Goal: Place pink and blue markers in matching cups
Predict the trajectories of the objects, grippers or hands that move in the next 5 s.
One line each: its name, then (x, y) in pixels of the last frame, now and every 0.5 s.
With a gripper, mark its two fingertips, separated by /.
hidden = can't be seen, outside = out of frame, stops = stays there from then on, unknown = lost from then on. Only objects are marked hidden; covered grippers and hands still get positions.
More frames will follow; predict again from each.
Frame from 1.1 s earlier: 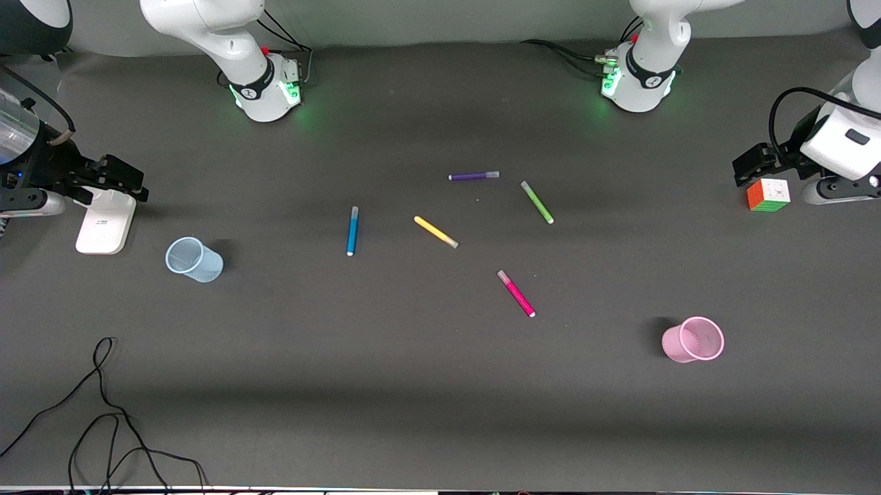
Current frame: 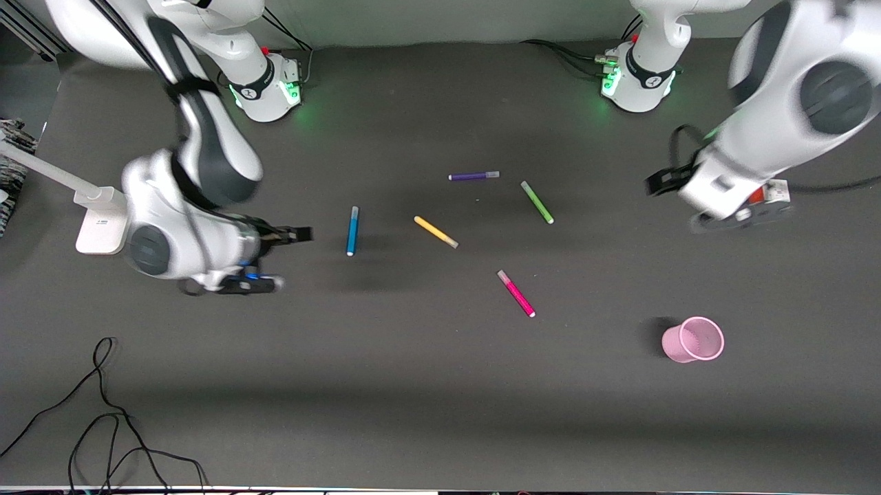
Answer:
blue marker: (352, 231) (352, 231) (352, 231) (354, 231) (358, 230) (361, 230) (361, 230) (362, 230) (355, 232) (311, 237) (242, 244)
pink marker: (516, 293) (516, 293) (516, 293) hidden (516, 293) (527, 294) (608, 291) (685, 289) (703, 301) (692, 312) (698, 326)
robot's left gripper: (658, 191)/(710, 182) (560, 236)/(598, 214) (515, 286)/(543, 260) (498, 294)/(523, 269) (499, 293)/(516, 275) (506, 287)/(510, 282) (573, 288)/(579, 282) (674, 285)/(680, 280) (693, 296)/(696, 290) (682, 305)/(685, 299) (684, 315)/(695, 294)
robot's right gripper: (268, 235)/(306, 233) (314, 250)/(346, 252) (327, 250)/(358, 255) (339, 249)/(361, 252) (351, 250)/(356, 251) (353, 249)/(354, 249) (350, 244)/(365, 247) (355, 241)/(368, 244) (358, 242)/(364, 243) (296, 252)/(302, 253) (186, 257)/(193, 257)

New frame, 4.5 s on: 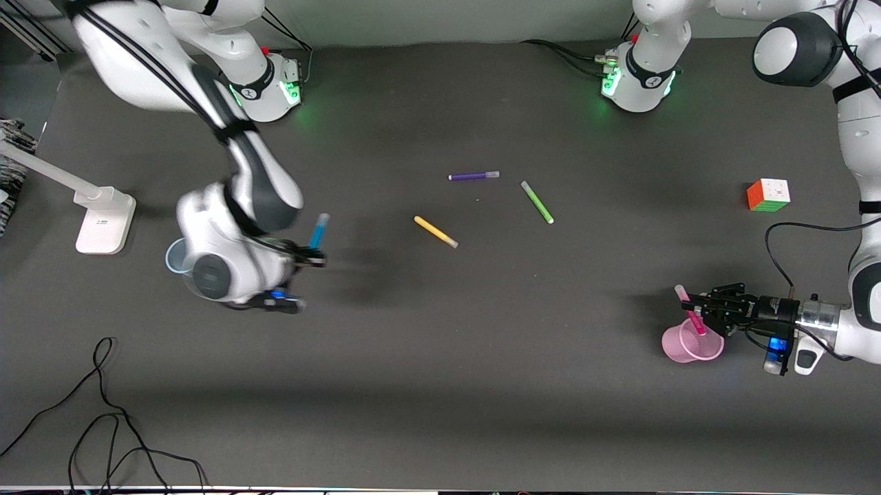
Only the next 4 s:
blue marker: (317, 237) (247, 244) (177, 251) (171, 255) (180, 256) (186, 259) stops
pink marker: (691, 311) (697, 325) (703, 339) stops
robot's left gripper: (682, 304)/(685, 299) (684, 314)/(694, 295) (688, 319)/(700, 294) (694, 311)/(721, 292) (699, 279)/(745, 267) (716, 218)/(768, 209) (761, 202)/(820, 198) (776, 196)/(839, 191) (778, 201)/(841, 196)
robot's right gripper: (304, 251)/(311, 252) (191, 256)/(198, 256) (149, 263)/(157, 261) (165, 259)/(173, 257) (169, 262)/(176, 260) (162, 264)/(187, 257) (135, 244)/(177, 234) (100, 193)/(149, 182) (92, 175)/(143, 167)

